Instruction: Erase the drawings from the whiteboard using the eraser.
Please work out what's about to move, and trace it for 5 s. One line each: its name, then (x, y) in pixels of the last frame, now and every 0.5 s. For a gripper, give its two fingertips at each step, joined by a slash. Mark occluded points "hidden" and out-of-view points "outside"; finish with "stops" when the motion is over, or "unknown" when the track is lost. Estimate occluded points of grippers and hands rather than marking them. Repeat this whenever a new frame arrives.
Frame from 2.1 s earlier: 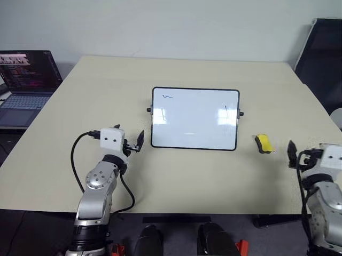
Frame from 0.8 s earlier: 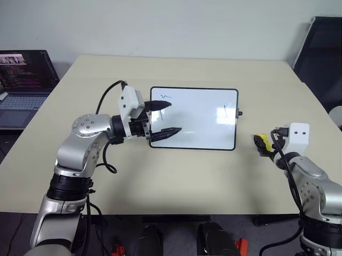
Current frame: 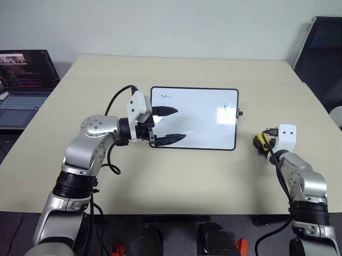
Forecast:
yellow and black eraser: (262, 143) (263, 139) (253, 124) (230, 109) (228, 118) (227, 127) (217, 124) (206, 121) (190, 117) (169, 99) (164, 95)
left gripper: (178, 111)/(186, 135) (176, 109)/(186, 133) (176, 101)/(188, 123) (179, 109)/(189, 130) (180, 113)/(189, 135) (181, 118)/(190, 139) (160, 115)/(173, 132) (135, 111)/(154, 125) (125, 107)/(146, 119) (127, 105)/(147, 117) (131, 106)/(151, 119)
right gripper: (254, 138)/(276, 135) (255, 133)/(269, 132) (244, 119)/(258, 118) (222, 107)/(234, 103) (220, 117)/(231, 112) (219, 126)/(229, 121) (207, 123)/(219, 117) (195, 120)/(208, 115) (179, 116)/(191, 110) (160, 100)/(171, 93) (156, 95)/(166, 89)

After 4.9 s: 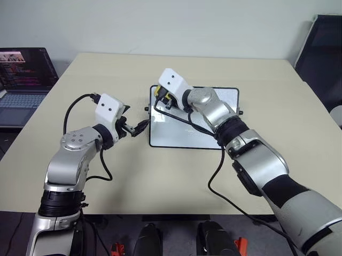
yellow and black eraser: (163, 94) (169, 98) (178, 100) (164, 101) (162, 101) (159, 100) (164, 105) (176, 113) (188, 122) (195, 131) (188, 133)
left gripper: (130, 106)/(150, 119) (135, 107)/(154, 121) (136, 105)/(156, 119) (136, 107)/(156, 121) (133, 105)/(152, 118) (128, 102)/(148, 114) (126, 104)/(145, 116) (124, 111)/(144, 123) (122, 119)/(142, 130) (121, 125)/(141, 136) (122, 124)/(141, 136)
right gripper: (155, 94)/(165, 88) (162, 98)/(172, 91) (172, 100)/(181, 93) (156, 102)/(166, 95) (154, 101)/(163, 94) (151, 100)/(161, 93) (154, 106)/(164, 99) (165, 113)/(176, 106) (175, 121)/(188, 114) (182, 130)/(194, 123) (176, 133)/(188, 125)

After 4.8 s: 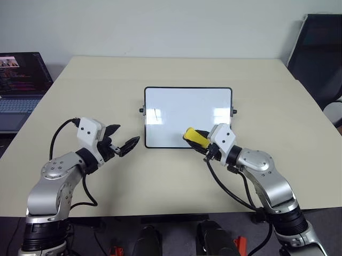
yellow and black eraser: (196, 139) (176, 126) (166, 120) (164, 118) (161, 115) hidden hidden (199, 106) (234, 119) (259, 136) (260, 142)
left gripper: (120, 125)/(140, 137) (124, 123)/(143, 135) (129, 123)/(148, 136) (135, 124)/(153, 138) (135, 124)/(153, 138) (137, 124)/(155, 137) (138, 124)/(155, 137) (145, 118)/(162, 133) (170, 116)/(184, 136) (202, 123)/(210, 147) (214, 129)/(219, 154)
right gripper: (183, 138)/(195, 130) (166, 127)/(176, 118) (158, 123)/(165, 113) (157, 124)/(159, 112) (155, 121)/(156, 109) (159, 128)/(158, 116) (170, 114)/(171, 102) (185, 108)/(189, 97) (224, 119)/(235, 112) (249, 133)/(263, 130) (250, 137)/(268, 134)

